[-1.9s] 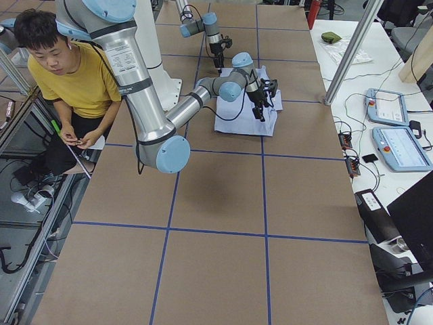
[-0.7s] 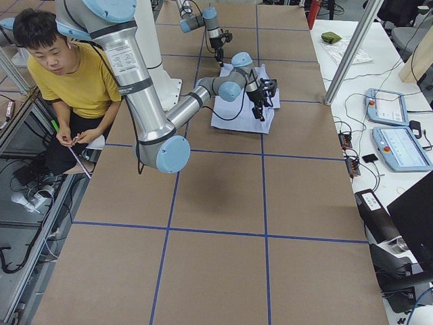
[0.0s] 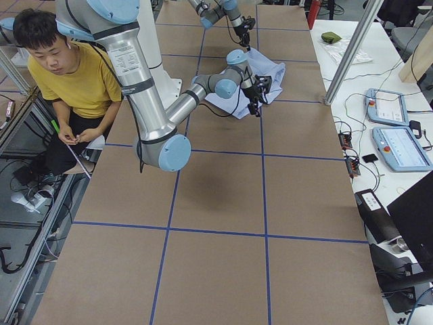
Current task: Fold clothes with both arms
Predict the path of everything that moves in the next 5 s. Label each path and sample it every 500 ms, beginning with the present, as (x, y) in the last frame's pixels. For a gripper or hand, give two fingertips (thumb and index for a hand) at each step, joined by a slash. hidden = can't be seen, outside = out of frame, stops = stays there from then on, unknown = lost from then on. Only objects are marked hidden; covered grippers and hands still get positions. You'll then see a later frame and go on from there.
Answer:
light blue shirt: (247, 85) (259, 81) (267, 79) stops
robot's left gripper: (249, 52)/(249, 52) (284, 57)/(284, 57) (293, 55)/(292, 57) (287, 49)/(284, 58) (286, 47)/(282, 56) (285, 47)/(281, 56) (284, 47)/(280, 55) (284, 46)/(280, 55) (284, 46)/(280, 55) (284, 46)/(280, 54) (275, 47)/(271, 53)
robot's right gripper: (262, 103)/(258, 116) (255, 95)/(251, 108) (250, 86)/(246, 99) (240, 81)/(234, 92) (236, 82)/(228, 92) (232, 88)/(225, 95) (231, 91)/(225, 97) (230, 93)/(224, 99) (228, 95)/(226, 97) (227, 94)/(226, 94) (226, 89)/(226, 89)

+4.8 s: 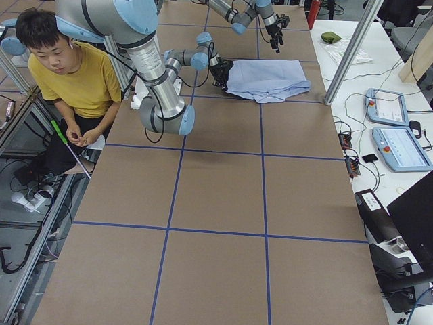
light blue shirt: (265, 80) (265, 80) (264, 81) (264, 81) (264, 81) (262, 82) (258, 84) (250, 87) (241, 90) (233, 93) (229, 95)
robot's left gripper: (281, 47)/(277, 54) (257, 49)/(254, 54) (234, 55)/(232, 59) (224, 63)/(223, 67) (222, 67)/(222, 69) (219, 69)/(219, 70) (217, 69)/(217, 69) (205, 65)/(205, 65) (194, 55)/(194, 55) (200, 54)/(200, 54) (223, 56)/(223, 56)
robot's right gripper: (226, 90)/(226, 90) (226, 88)/(226, 89) (227, 90)/(227, 90) (227, 89)/(227, 90) (227, 89)/(227, 90) (227, 90)/(226, 90) (224, 94)/(224, 94) (209, 91)/(208, 92) (187, 81)/(186, 82) (201, 78)/(201, 79) (226, 81)/(226, 81)

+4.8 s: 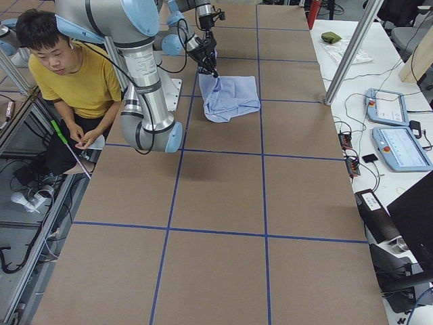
light blue shirt: (227, 95) (232, 95) (237, 95) (242, 92) (243, 92) stops
robot's left gripper: (213, 55)/(213, 55) (237, 61)/(237, 61) (252, 73)/(252, 73) (262, 71)/(261, 71) (266, 59)/(263, 64) (266, 54)/(262, 61) stops
robot's right gripper: (217, 77)/(217, 78) (240, 89)/(240, 90) (252, 97)/(252, 98) (260, 97)/(260, 97) (265, 82)/(261, 90) (253, 79)/(249, 90) (248, 86)/(243, 97) (230, 92)/(224, 102) (232, 96)/(227, 107) (234, 101)/(229, 112) (236, 93)/(231, 104)

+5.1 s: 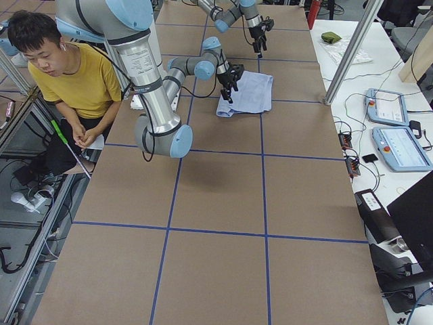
hand on the left: (85, 137)/(84, 144) outside outside outside (87, 134)/(84, 140) (84, 133)/(81, 138) (83, 130)/(79, 134) (87, 123)/(83, 129) (91, 117)/(87, 124) (91, 117)/(88, 126) (90, 120)/(89, 131)
hand on the right: (83, 139)/(78, 145) outside outside outside (87, 137)/(84, 142) (87, 134)/(85, 139) (88, 131)/(85, 136) (86, 129)/(85, 135) (84, 126)/(84, 134) (83, 124)/(84, 132) (84, 122)/(84, 128)
robot's left gripper: (265, 52)/(260, 59) (253, 42)/(248, 48) (248, 25)/(241, 31) (249, 2)/(242, 9) outside/(240, 2) outside/(234, 4) outside/(234, 5) outside/(235, 1) outside stops
robot's right gripper: (237, 92)/(232, 103) (254, 92)/(252, 105) (265, 127)/(269, 143) (242, 181)/(247, 204) (219, 203)/(220, 228) (221, 199)/(221, 222) stops

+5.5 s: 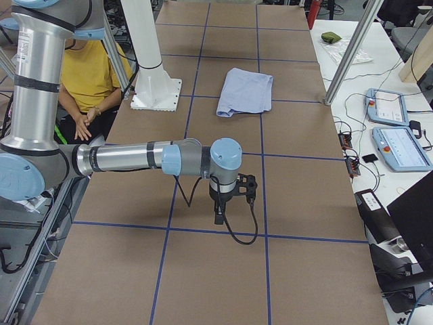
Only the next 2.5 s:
hand on the left: (89, 123)/(90, 135) (81, 120)/(79, 130) (73, 118)/(67, 124) (78, 117)/(72, 123) (86, 117)/(81, 124) (92, 116)/(87, 125)
hand on the right: (84, 121)/(85, 125) (73, 111)/(72, 117) (62, 102)/(60, 108) (65, 105)/(62, 114) (72, 112)/(68, 123) (77, 116)/(72, 129)

